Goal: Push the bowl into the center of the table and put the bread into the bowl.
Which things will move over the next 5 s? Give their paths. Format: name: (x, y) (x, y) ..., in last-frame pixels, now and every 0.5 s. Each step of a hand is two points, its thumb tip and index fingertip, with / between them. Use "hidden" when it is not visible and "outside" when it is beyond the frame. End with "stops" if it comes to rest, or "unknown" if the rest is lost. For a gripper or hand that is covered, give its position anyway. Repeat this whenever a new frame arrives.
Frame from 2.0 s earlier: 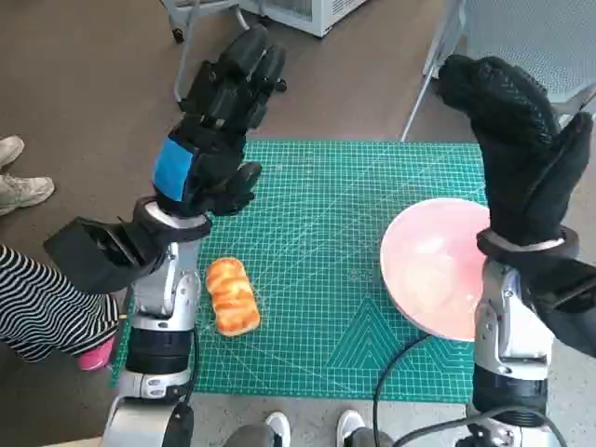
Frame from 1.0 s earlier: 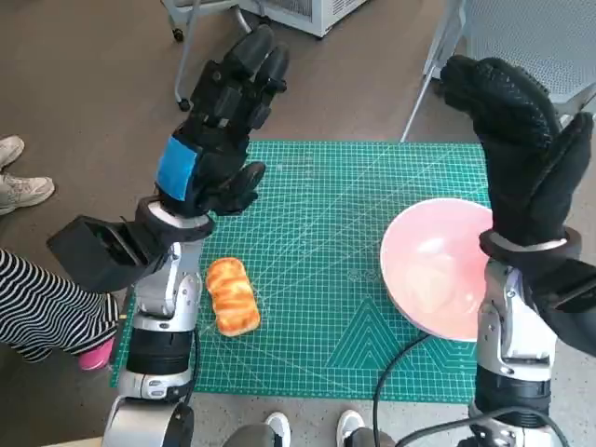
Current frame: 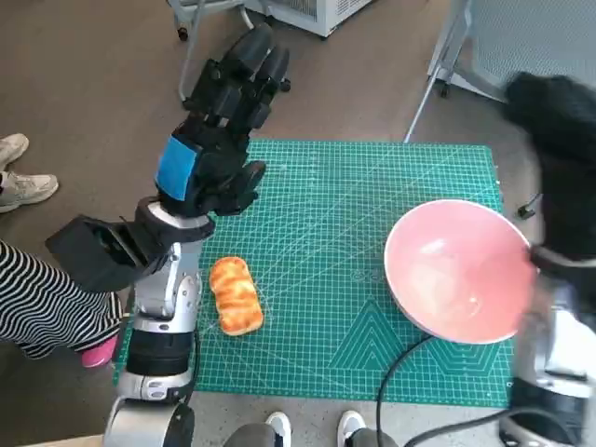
pink bowl: (457, 270) (457, 270) (457, 270) (457, 270) (450, 267) (431, 260) (410, 253) (381, 247) (355, 240) (349, 238) (343, 236)
left robot hand: (260, 166)/(264, 28) (259, 168)/(264, 31) (257, 169)/(261, 39) (249, 164)/(250, 37) (247, 165)/(249, 38) (242, 165)/(244, 37) (237, 164)/(239, 36) (232, 162)/(234, 33) (230, 163)/(230, 34) (234, 166)/(233, 36) (239, 169)/(237, 37)
right robot hand: (594, 144)/(517, 84) outside outside (594, 226)/(578, 211) (584, 219)/(542, 206) (555, 212)/(506, 196) (525, 204)/(472, 187) (498, 189)/(445, 173) (483, 166)/(425, 151) (507, 148)/(441, 127) (531, 130)/(456, 103)

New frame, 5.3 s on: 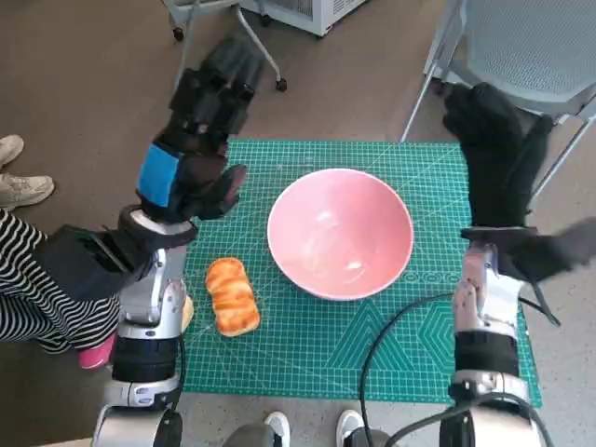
left robot hand: (241, 170)/(239, 38) (261, 173)/(269, 34) (253, 176)/(264, 38) (210, 211)/(247, 78) (190, 250)/(253, 153) (181, 286)/(264, 230) (178, 303)/(262, 265) (183, 315)/(262, 282) (193, 323)/(267, 295) (203, 328)/(272, 304) (215, 329)/(275, 310)
right robot hand: (546, 119)/(466, 88) (553, 121)/(435, 76) (553, 117)/(431, 74) (557, 119)/(436, 77) (568, 118)/(443, 76) (578, 118)/(450, 75) (581, 120)/(455, 75) (582, 124)/(458, 79) (583, 128)/(458, 82) (585, 130)/(459, 84) (586, 133)/(461, 86)

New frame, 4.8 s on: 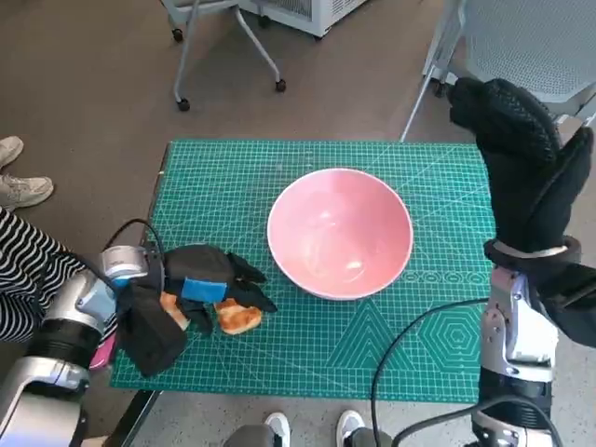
long bread roll: (233, 296) (233, 294) (223, 288) (222, 265) (230, 231) (289, 210) (323, 207) (333, 213) (346, 233) (343, 240) (337, 243)
left robot hand: (209, 330)/(275, 309) (217, 325)/(269, 310) (208, 319)/(255, 306) (206, 300)/(256, 286) (213, 272)/(269, 256) (271, 251)/(331, 231) (307, 245)/(367, 221) (320, 246)/(379, 221) (299, 248)/(377, 204) (237, 244)/(319, 170) (168, 261)/(238, 172)
right robot hand: (586, 131)/(460, 85) (587, 135)/(462, 87) (587, 138)/(461, 89) (590, 139)/(464, 91) (594, 140)/(469, 91) stops

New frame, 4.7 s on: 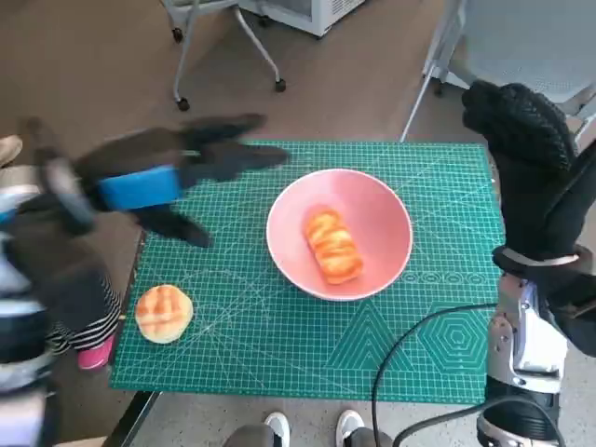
round bread bun: (165, 313) (165, 313) (165, 313) (165, 313) (165, 313) (165, 313) (165, 313) (164, 310) (159, 300) (160, 297) (167, 283)
left robot hand: (207, 242)/(285, 156) (142, 273)/(207, 183) (126, 312)/(195, 225) (128, 336)/(196, 252) (131, 354)/(199, 277) (141, 357)/(204, 291) (156, 337)/(207, 296) (158, 328)/(195, 307) (156, 318)/(188, 299) (158, 315)/(188, 297) (164, 302)/(194, 284)
right robot hand: (594, 141)/(473, 88) (594, 139)/(471, 88) (594, 136)/(466, 89) (590, 135)/(462, 90) stops

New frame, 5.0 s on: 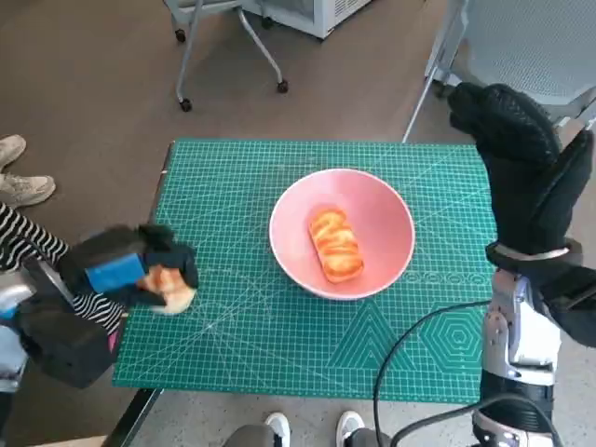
round bread bun: (167, 283) (210, 240) (261, 203) (343, 200) (363, 223) (369, 240) stops
left robot hand: (164, 302)/(194, 284) (202, 263)/(230, 247) (249, 229)/(279, 217) (332, 225)/(369, 219) (352, 243)/(402, 222) (346, 252)/(416, 199) (338, 208)/(376, 90) (322, 186)/(341, 41) (300, 178)/(311, 31) (278, 171)/(280, 21) (274, 171)/(275, 24)
right robot hand: (587, 134)/(459, 89) (588, 132)/(461, 87) (589, 131)/(462, 86) (590, 133)/(461, 88) (594, 139)/(464, 92) (594, 141)/(468, 90) (594, 138)/(465, 88) (593, 131)/(460, 80) (589, 120)/(452, 70) (584, 110)/(444, 59) (578, 104)/(440, 55)

